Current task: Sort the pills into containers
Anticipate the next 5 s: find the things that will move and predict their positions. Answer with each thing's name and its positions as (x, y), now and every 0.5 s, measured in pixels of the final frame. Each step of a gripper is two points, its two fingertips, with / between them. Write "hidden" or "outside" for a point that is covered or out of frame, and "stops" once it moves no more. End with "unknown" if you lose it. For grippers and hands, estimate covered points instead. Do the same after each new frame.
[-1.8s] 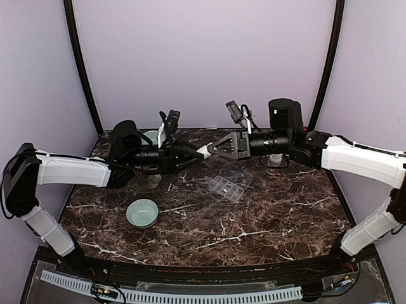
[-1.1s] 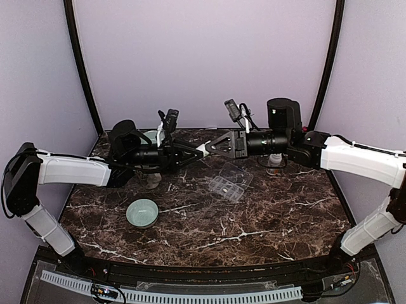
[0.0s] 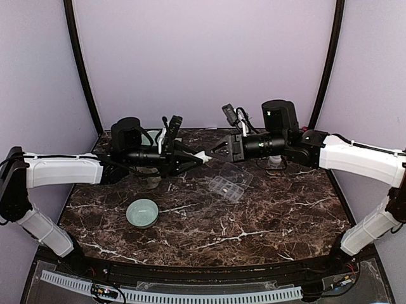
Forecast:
white pill bottle: (200, 157) (200, 156) (201, 155) (202, 154) (201, 152) (198, 148) (197, 150) (198, 153) (199, 154) (201, 158) (201, 158)
white bottle cap: (207, 155) (207, 155) (209, 154) (211, 153) (209, 149) (205, 146) (204, 148) (205, 151) (207, 153) (209, 156) (210, 157)
robot's left gripper: (201, 157)/(201, 162) (201, 156)/(201, 161) (204, 154)/(201, 157) (205, 159)/(200, 161) (201, 151)/(199, 155) (196, 147)/(196, 153) (197, 147)/(197, 154) (199, 151)/(199, 158) (202, 153)/(201, 159) (203, 160)/(198, 163) (203, 161)/(199, 164)
robot's right gripper: (206, 153)/(209, 153) (206, 152)/(209, 152) (209, 151)/(211, 147) (207, 158)/(212, 147) (207, 151)/(215, 142) (212, 138)/(220, 139) (207, 145)/(213, 147) (205, 148)/(207, 149) (208, 151)/(210, 149) (208, 159)/(210, 154) (206, 163)/(212, 149)

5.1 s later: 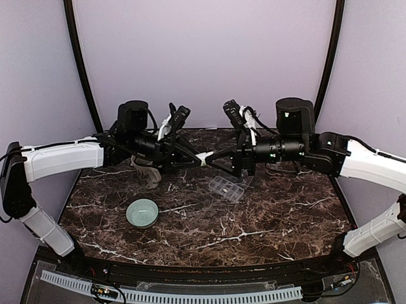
white pill bottle: (201, 158) (200, 154) (200, 151) (201, 154) (202, 156) (205, 157) (207, 158) (207, 156) (207, 152) stops
white bottle cap: (210, 157) (208, 152) (208, 149) (210, 153) (211, 155) (214, 157) (216, 157) (215, 154) (215, 151) stops
robot's left gripper: (203, 160)/(199, 163) (198, 153)/(197, 159) (200, 150)/(200, 158) (202, 154)/(202, 162) (202, 155)/(203, 162) (206, 156)/(204, 161) (207, 160)/(204, 164) (207, 157)/(205, 162) (207, 152)/(207, 158) stops
robot's right gripper: (206, 161)/(212, 147) (214, 141)/(222, 138) (210, 145)/(216, 147) (209, 149)/(213, 151) (209, 150)/(212, 151) (213, 154)/(216, 150) (213, 159)/(217, 151) (212, 156)/(221, 145) (223, 135)/(231, 137) (218, 140)/(224, 145) (215, 144)/(221, 149)

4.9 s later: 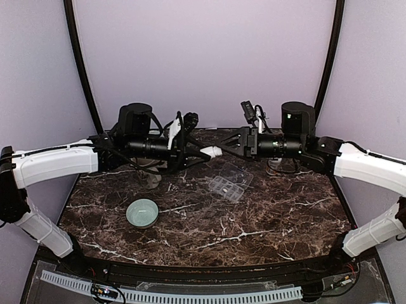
white bottle cap: (218, 151) (219, 151) (220, 151) (221, 151) (220, 151) (220, 151) (222, 150) (222, 146) (221, 143) (219, 142) (218, 144)
robot's left gripper: (208, 151)/(209, 158) (209, 151)/(209, 159) (209, 153)/(209, 159) (213, 153)/(211, 158) (212, 155)/(209, 159) (211, 154)/(209, 158) (212, 153)/(209, 157) (213, 148)/(211, 153) stops
robot's right gripper: (216, 143)/(222, 147) (216, 148)/(218, 150) (216, 150)/(218, 150) (221, 150)/(223, 146) (220, 152)/(221, 148) (216, 157)/(219, 149) (216, 159)/(220, 150) (219, 162)/(223, 154) (227, 154)/(233, 153) (225, 144)/(229, 150) (219, 138)/(224, 144)

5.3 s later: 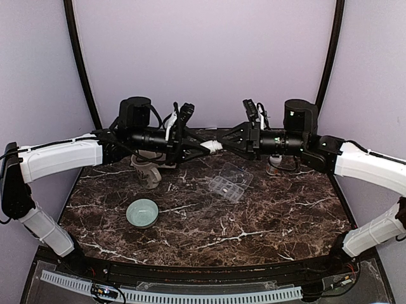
white pill bottle: (209, 147) (210, 148) (210, 149) (211, 150) (212, 151) (213, 151) (213, 151) (213, 151) (213, 152) (212, 152) (211, 158)
white bottle cap: (218, 146) (218, 147) (218, 148) (219, 149) (221, 149) (222, 149) (222, 149) (222, 150) (223, 150) (228, 148) (236, 148)
robot's left gripper: (209, 146)/(209, 152) (209, 147)/(209, 154) (210, 148)/(210, 154) (211, 150)/(210, 156) (212, 151)/(210, 156) (212, 151)/(210, 156) (212, 151)/(210, 156) (212, 152)/(210, 156) (212, 153)/(210, 157) (211, 151)/(208, 156) (210, 159)/(209, 164)
robot's right gripper: (218, 138)/(222, 144) (217, 142)/(221, 147) (217, 145)/(219, 147) (221, 149)/(222, 148) (222, 149)/(223, 147) (222, 149)/(223, 146) (223, 150)/(224, 146) (223, 150)/(224, 146) (223, 151)/(224, 147) (225, 149)/(227, 145) (234, 149)/(236, 146)

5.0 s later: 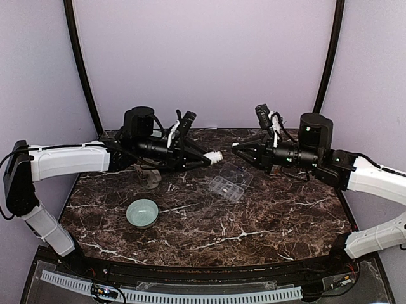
white pill bottle: (211, 158) (216, 174) (219, 184) (223, 186) (224, 188) (226, 190) (228, 192) stops
white bottle cap: (236, 148) (245, 155) (255, 159) (259, 156) (260, 156) (261, 157) (261, 158) (261, 159) stops
robot's left gripper: (210, 158)/(209, 163) (214, 172)/(215, 178) (218, 183)/(219, 188) (222, 185)/(223, 190) (224, 188)/(226, 193) (225, 189)/(227, 194) (226, 194)/(228, 199) stops
robot's right gripper: (233, 149)/(236, 146) (242, 155)/(246, 153) (251, 159)/(255, 157) (256, 156)/(260, 154) (258, 156)/(262, 154) (258, 157)/(262, 155) (258, 158)/(262, 156) (258, 159)/(262, 157) stops

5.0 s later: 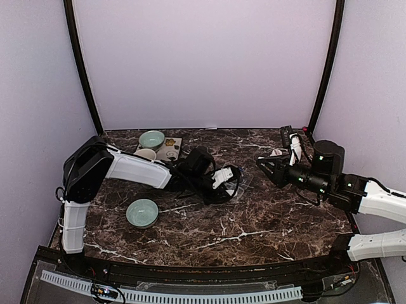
white pill bottle: (228, 193) (229, 192) (230, 198) (226, 187) (224, 171) (222, 169) (221, 171) (221, 172) (220, 173) stops
white bottle cap: (261, 161) (261, 162) (261, 162) (256, 162) (250, 162) (243, 164) (235, 168) (232, 169) (230, 170) (228, 169) (227, 169)
robot's left gripper: (227, 192)/(229, 198) (227, 192)/(229, 197) (226, 196)/(228, 201) (225, 185)/(227, 191) (223, 171)/(223, 176) (220, 169)/(219, 174) (220, 172)/(219, 176) (221, 172)/(219, 177) (220, 174)/(218, 178) stops
robot's right gripper: (258, 161)/(262, 159) (258, 161)/(262, 160) (258, 161)/(262, 160) (256, 165)/(260, 163) (247, 163)/(250, 161) (241, 160)/(243, 158) (234, 168)/(236, 166) (231, 171)/(233, 168) (229, 171)/(231, 169) (227, 170)/(229, 168) (224, 170)/(226, 168)

